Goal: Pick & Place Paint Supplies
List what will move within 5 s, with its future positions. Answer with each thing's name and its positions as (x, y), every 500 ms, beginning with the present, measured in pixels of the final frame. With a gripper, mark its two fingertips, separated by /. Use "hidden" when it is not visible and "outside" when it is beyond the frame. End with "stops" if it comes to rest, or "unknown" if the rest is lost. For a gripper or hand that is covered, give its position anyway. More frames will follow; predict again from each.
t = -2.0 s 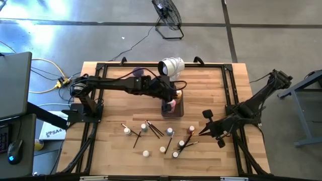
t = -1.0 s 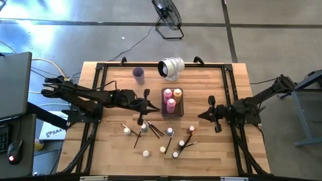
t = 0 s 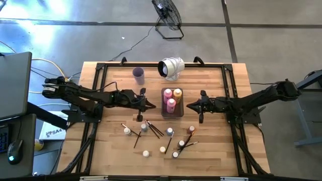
robot's left gripper: (156, 107)/(156, 108) (156, 102)/(156, 102) (155, 102)/(155, 102) (155, 102)/(155, 102) (155, 102)/(155, 102) (155, 102)/(155, 102) (155, 102)/(155, 102) (156, 104)/(156, 104) (159, 101)/(159, 101) (165, 103)/(165, 103) (166, 103)/(166, 103)
robot's right gripper: (186, 105)/(186, 105) (178, 106)/(178, 106) (177, 103)/(177, 103) (178, 101)/(178, 101) (177, 99)/(177, 99) (177, 97)/(177, 97) (178, 96)/(178, 96) (177, 100)/(177, 100) (183, 99)/(183, 99) stops

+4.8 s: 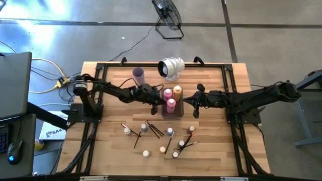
robot's left gripper: (166, 103)/(166, 103) (166, 100)/(166, 100) (165, 97)/(165, 97) (164, 94)/(164, 94) stops
robot's right gripper: (183, 99)/(183, 99) (183, 98)/(183, 98) (183, 98)/(183, 98) (183, 98)/(183, 98) (183, 98)/(183, 98) (183, 100)/(183, 100) (180, 104)/(180, 104) (178, 99)/(178, 99) (178, 96)/(178, 96) stops

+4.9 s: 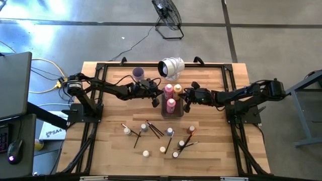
robot's left gripper: (163, 92)/(163, 92) (164, 95)/(164, 95) (164, 105)/(164, 105) (166, 108)/(166, 108) (169, 111)/(169, 111) (170, 112)/(170, 112) (170, 112)/(170, 112) (172, 113)/(172, 113) (171, 110)/(171, 110) (170, 106)/(170, 106) (170, 105)/(170, 105)
robot's right gripper: (178, 95)/(178, 95) (182, 101)/(182, 101) (181, 108)/(181, 108) stops

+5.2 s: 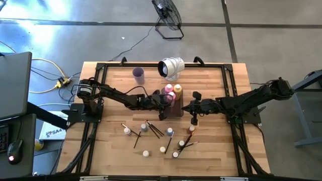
robot's left gripper: (170, 104)/(170, 104) (171, 103)/(171, 103) (172, 104)/(172, 104) (174, 108)/(174, 108) (162, 110)/(162, 110) (157, 113)/(157, 113) (148, 109)/(148, 109) (145, 111)/(145, 111) stops
robot's right gripper: (181, 108)/(181, 108) (181, 108)/(181, 108) (181, 108)/(181, 108) (181, 108)/(181, 108) (181, 109)/(181, 109) (181, 108)/(181, 108) (180, 106)/(180, 106) (184, 108)/(184, 108) (191, 119)/(191, 119) (193, 122)/(193, 122) (193, 123)/(193, 123)

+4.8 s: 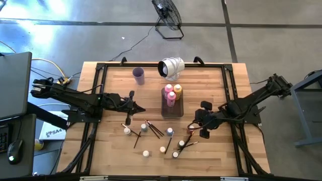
robot's right gripper: (193, 122)/(193, 122) (193, 126)/(193, 121) (194, 129)/(194, 122) (194, 130)/(194, 122) (191, 132)/(192, 125) (191, 132)/(191, 124) (191, 131)/(191, 126) (191, 130)/(191, 126) (191, 130)/(191, 126) (191, 130)/(191, 126) (189, 127)/(189, 123)

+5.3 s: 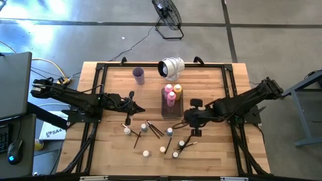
small brown paint jar with white cap: (186, 121) (181, 110) (177, 108) (174, 108) (175, 108) (175, 109) (177, 109) (178, 109) (179, 110) hidden hidden
robot's right gripper: (186, 121)/(186, 117) (181, 110)/(181, 106) (176, 109)/(176, 106) (174, 108)/(174, 105) (176, 111)/(176, 107) (176, 111)/(176, 107) (177, 110)/(177, 106) (177, 111)/(177, 104) (177, 111)/(177, 105) (180, 116)/(180, 113) (181, 117)/(181, 117)

